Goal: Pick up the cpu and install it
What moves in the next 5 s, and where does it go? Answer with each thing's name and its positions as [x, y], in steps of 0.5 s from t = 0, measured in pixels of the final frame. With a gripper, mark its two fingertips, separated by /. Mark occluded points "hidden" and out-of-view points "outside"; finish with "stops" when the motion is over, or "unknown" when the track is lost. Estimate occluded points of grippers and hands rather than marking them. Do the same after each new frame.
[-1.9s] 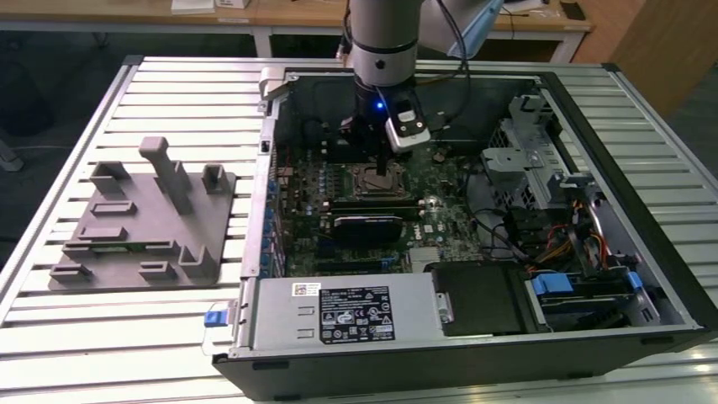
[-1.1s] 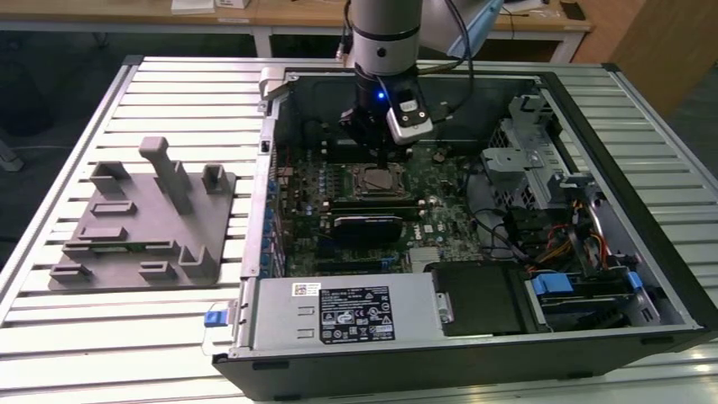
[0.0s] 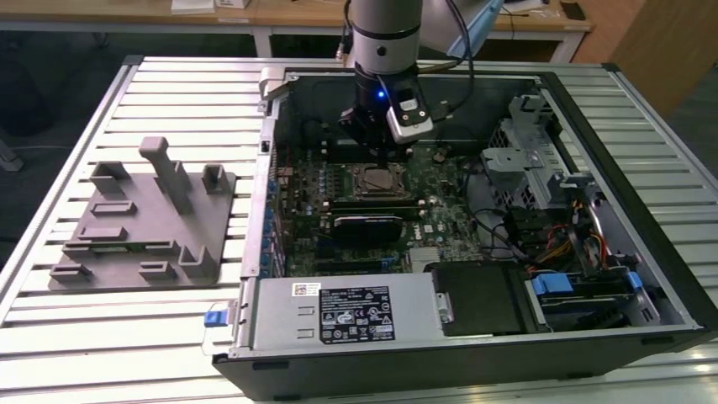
gripper: [382, 170]/[382, 170] [382, 171]/[382, 171] [383, 173]/[382, 173] [384, 178]/[383, 178] [385, 184]/[384, 184] [385, 189]/[385, 189] [385, 191]/[384, 191] [381, 193]/[381, 193] stops

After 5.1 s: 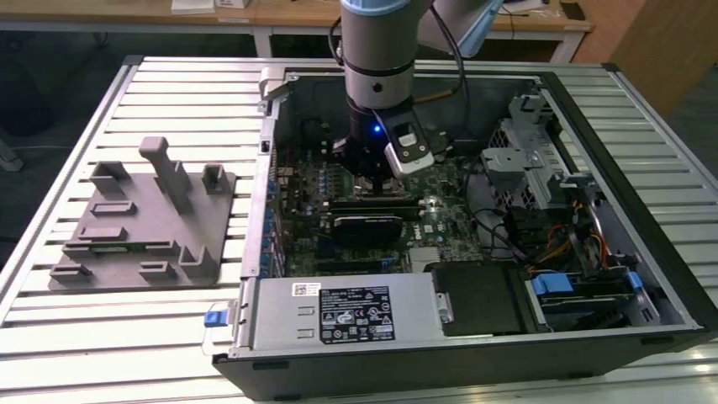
gripper: [377, 197]/[376, 197] [372, 199]/[372, 199] [367, 202]/[367, 201] stops

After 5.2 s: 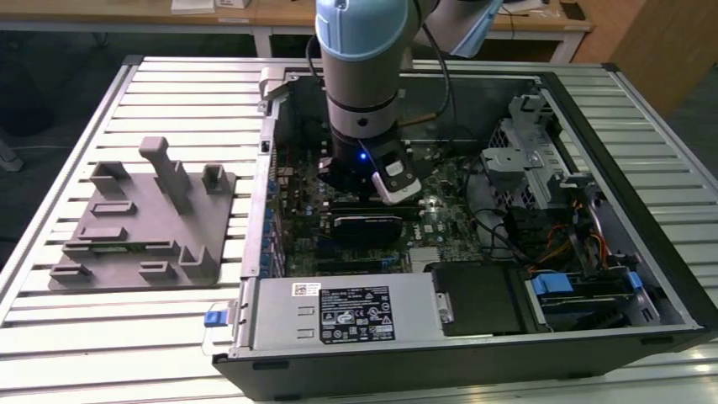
gripper: [364, 206]/[364, 206] [364, 206]/[364, 206] [365, 202]/[364, 203] [365, 204]/[365, 204] [366, 202]/[365, 202] [366, 197]/[366, 197] [367, 193]/[366, 193] stops

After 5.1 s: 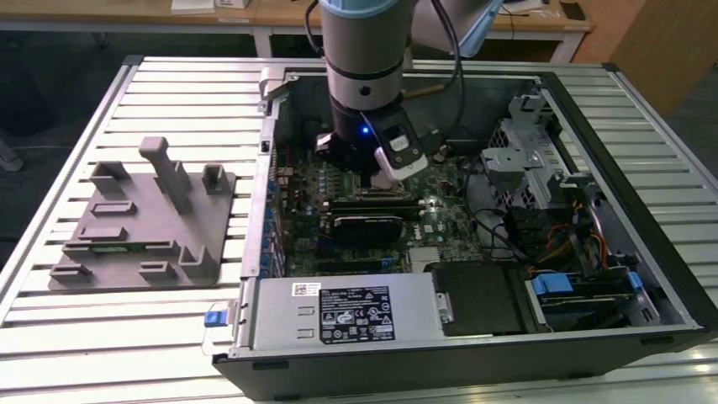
gripper: [366, 188]/[365, 188] [364, 190]/[364, 190] [362, 192]/[361, 192] [359, 194]/[359, 194] stops

